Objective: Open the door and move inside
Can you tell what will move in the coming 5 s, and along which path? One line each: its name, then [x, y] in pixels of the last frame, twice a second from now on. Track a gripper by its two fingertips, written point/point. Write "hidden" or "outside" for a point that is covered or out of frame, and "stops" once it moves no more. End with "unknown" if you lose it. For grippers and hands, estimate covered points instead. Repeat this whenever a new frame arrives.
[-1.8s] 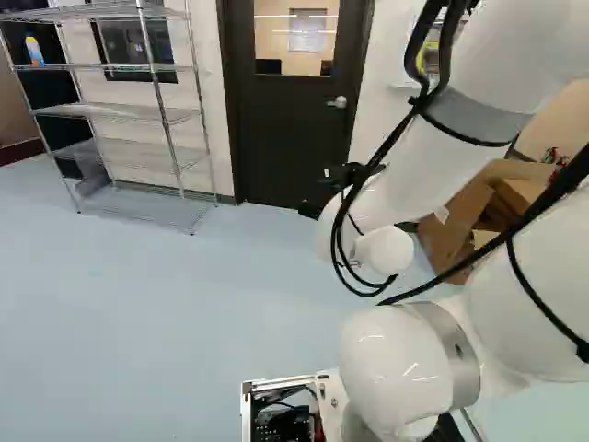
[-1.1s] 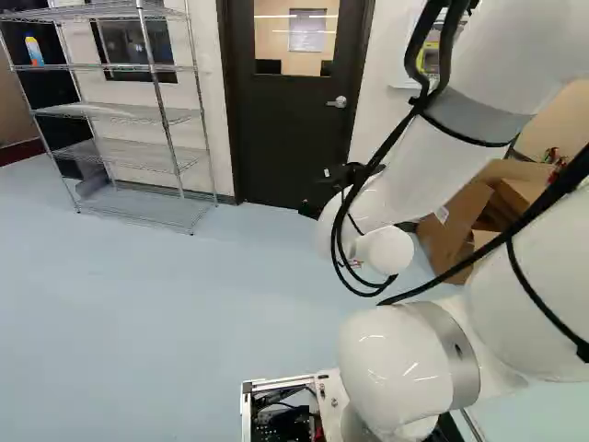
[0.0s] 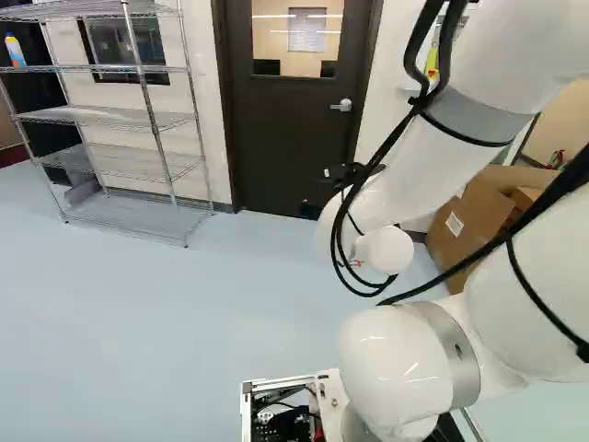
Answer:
dark door with window: [294, 105] [295, 108] [287, 111] [266, 115] [252, 119] [246, 123] [240, 127] [239, 131] [239, 136] [240, 141] [241, 146]

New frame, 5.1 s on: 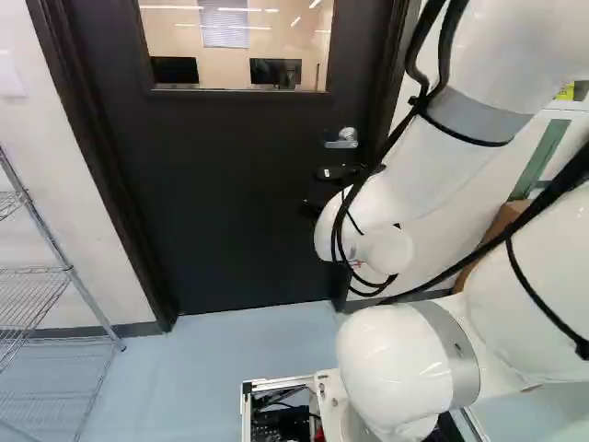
robot's right gripper: [305, 200]/[345, 198] [305, 196]/[344, 194] [303, 181]/[343, 179] [302, 165]/[341, 164] [301, 151]/[339, 151] [301, 140]/[340, 140] [302, 129]/[342, 129] [300, 116]/[340, 116] [300, 120]/[339, 120] [303, 131]/[341, 131] [302, 141]/[339, 141]

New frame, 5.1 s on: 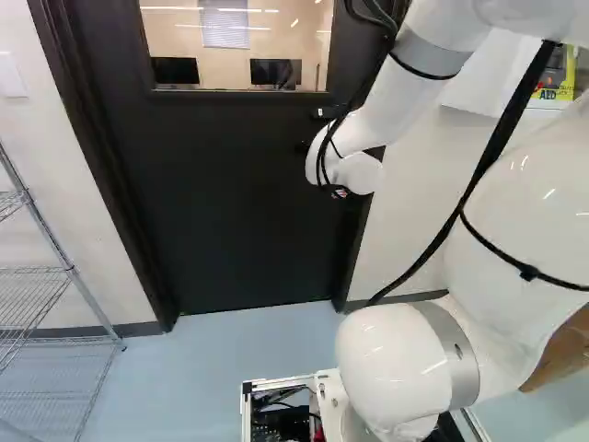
dark door with window: [241, 146] [241, 146] [239, 146] [239, 146] [238, 146] [237, 144] [234, 143] [228, 142] [223, 140] [219, 140] [215, 139]
robot's right gripper: [302, 143]/[339, 143] [302, 153]/[337, 152] [301, 162]/[336, 162] [304, 163]/[338, 164] [307, 163]/[340, 169] [306, 162]/[337, 171] [300, 158]/[330, 167] [295, 154]/[324, 162] [283, 152]/[311, 159] [265, 150]/[293, 153] [253, 148]/[281, 150]

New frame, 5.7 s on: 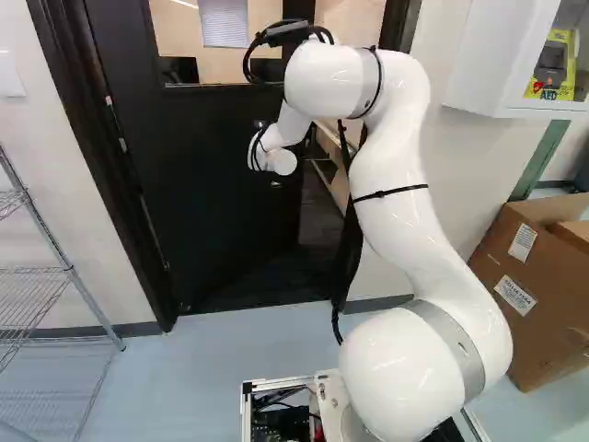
robot's right gripper: [253, 151]/[282, 152] [257, 154]/[287, 156] [265, 158]/[295, 159] [272, 161]/[304, 162] [280, 165]/[312, 165] [285, 170]/[319, 168] [292, 176]/[325, 171] stops

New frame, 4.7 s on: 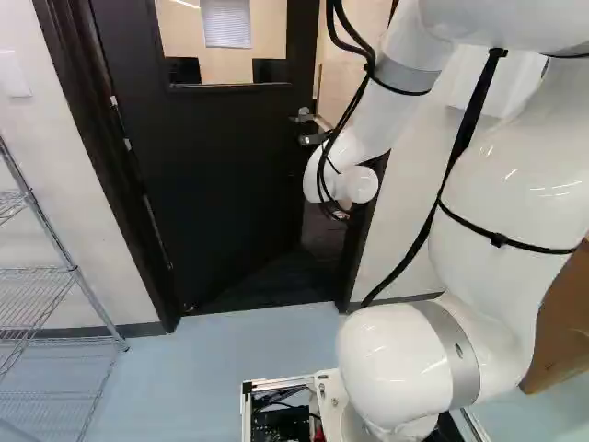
dark door with window: [214, 139] [218, 141] [221, 143] [225, 146] [227, 150] [229, 155] [232, 159] [237, 164] stops

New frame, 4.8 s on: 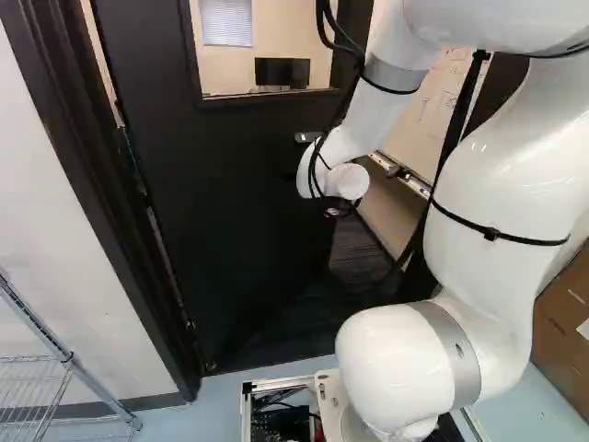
dark door with window: [240, 166] [240, 166] [235, 165] [230, 164] [223, 163] [216, 163] [209, 162] [201, 162] [193, 162] [185, 162] [177, 162]
robot's right gripper: [289, 174]/[323, 171] [286, 171]/[319, 170] [279, 170]/[312, 168] [270, 168]/[303, 166] [262, 167]/[294, 164] [253, 165]/[284, 161] [244, 163]/[275, 159] [235, 161]/[265, 157] [225, 160]/[256, 155] [212, 160]/[243, 154] [199, 162]/[228, 153]

